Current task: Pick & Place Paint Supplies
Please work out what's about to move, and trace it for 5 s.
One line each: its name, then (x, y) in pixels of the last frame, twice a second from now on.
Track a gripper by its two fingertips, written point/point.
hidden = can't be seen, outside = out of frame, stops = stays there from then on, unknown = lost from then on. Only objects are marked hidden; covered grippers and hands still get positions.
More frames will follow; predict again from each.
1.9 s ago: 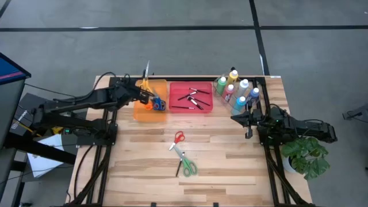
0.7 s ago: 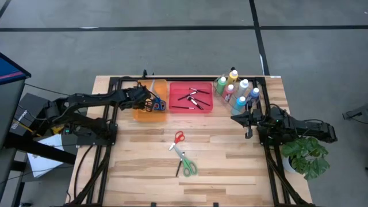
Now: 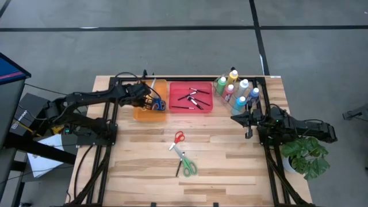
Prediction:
yellow scissors: (149, 97) (149, 96) (149, 100) (148, 103) stops
robot's left gripper: (143, 102)/(143, 102) (142, 101)/(143, 101) (143, 103)/(143, 103) (143, 104)/(145, 105) (144, 101)/(148, 104) (160, 107)/(161, 112) (174, 134)/(175, 141) (182, 129)/(185, 136) (184, 124)/(187, 131) stops

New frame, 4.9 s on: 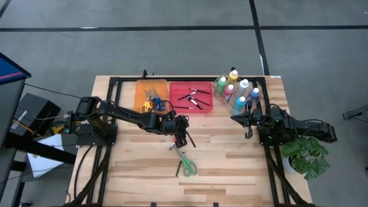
red scissors: (178, 139) (178, 139) (178, 139) (178, 139) (178, 139) (178, 139) (176, 139) (180, 131) (170, 120) (160, 95) (154, 88)
robot's left gripper: (184, 125)/(187, 133) (180, 119)/(184, 126) (174, 123)/(178, 129) (179, 122)/(182, 128) (176, 127)/(179, 134) (177, 131)/(178, 135) (178, 133)/(178, 133) (182, 127)/(182, 127) (171, 111)/(171, 112) (159, 88)/(159, 88) (150, 82)/(150, 82)

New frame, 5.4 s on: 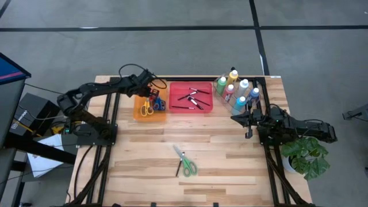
robot's left gripper: (148, 92)/(148, 92) (150, 94)/(150, 94) (151, 95)/(152, 96) (150, 94)/(154, 95) (149, 91)/(157, 94) (161, 94)/(166, 99) (175, 135)/(174, 145) (181, 147)/(177, 156) (181, 147)/(176, 155) (180, 148)/(175, 156) (180, 150)/(175, 157)

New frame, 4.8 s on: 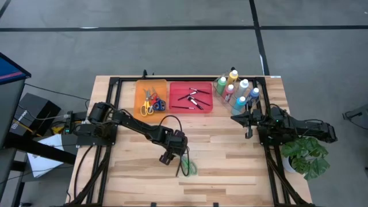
green scissors: (186, 163) (187, 162) (188, 160) (188, 160) (189, 160) (189, 159) (190, 159) (192, 159) (194, 155) (198, 151) (199, 151)
black paintbrush: (180, 164) (179, 160) stops
robot's left gripper: (180, 149)/(176, 156) (180, 148)/(178, 153) (181, 145)/(180, 147) (187, 141)/(183, 147) (188, 144)/(184, 149) (187, 146)/(182, 152) (187, 146)/(183, 151) (184, 148)/(183, 150) (184, 147)/(183, 149) (187, 140)/(186, 141) (186, 133)/(186, 133)

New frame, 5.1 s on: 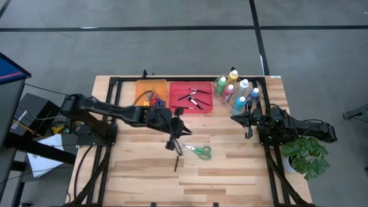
green scissors: (199, 151) (199, 151) (199, 151) (199, 151) (199, 149) (208, 148) (210, 148) (210, 148) (210, 148) (210, 148) (206, 147)
robot's left gripper: (190, 133)/(190, 134) (204, 137)/(203, 143) (211, 144)/(209, 150) (206, 146)/(205, 150) (205, 145)/(205, 146) (211, 140)/(210, 140) (198, 121)/(198, 121) (207, 133)/(207, 133) (216, 134)/(216, 139) (216, 138)/(216, 144) (209, 136)/(209, 141)

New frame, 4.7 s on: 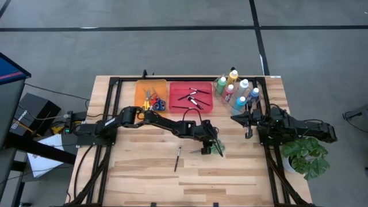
green scissors: (210, 148) (203, 145) (199, 144) (197, 144) (198, 145) (197, 144) (196, 140) (195, 139) (190, 128) (164, 98) (155, 94)
robot's left gripper: (215, 138)/(216, 144) (205, 134)/(205, 138) (193, 127)/(195, 131) (195, 127)/(196, 131) (195, 128)/(197, 135) (192, 126)/(193, 132) (190, 129)/(190, 130) (190, 129)/(190, 129) (187, 115)/(187, 115) (153, 81)/(153, 82) (138, 84)/(138, 85)

